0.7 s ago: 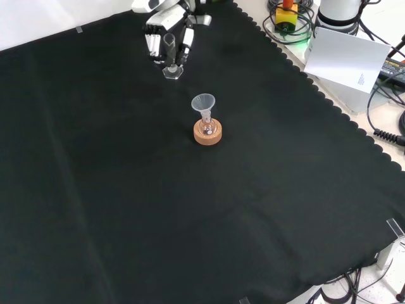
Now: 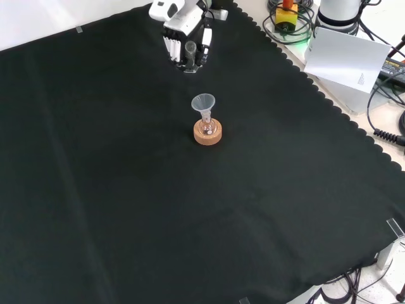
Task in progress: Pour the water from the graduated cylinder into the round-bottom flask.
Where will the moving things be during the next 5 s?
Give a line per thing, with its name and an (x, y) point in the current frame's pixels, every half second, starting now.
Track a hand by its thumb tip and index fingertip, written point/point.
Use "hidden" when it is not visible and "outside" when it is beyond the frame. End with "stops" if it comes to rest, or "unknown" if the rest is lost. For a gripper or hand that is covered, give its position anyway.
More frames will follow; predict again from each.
clear graduated cylinder: (190, 58) (196, 64) (199, 67) (201, 68) (203, 70) (205, 71) (207, 71) (205, 72) (203, 73) stops
white five-fingered robot hand: (199, 63)/(183, 65) (208, 73)/(191, 77) (212, 75)/(196, 82) (213, 72)/(197, 81) (214, 74)/(199, 83) (215, 74)/(200, 83) (216, 74)/(201, 83) (214, 74)/(199, 84) (211, 75)/(196, 85) stops

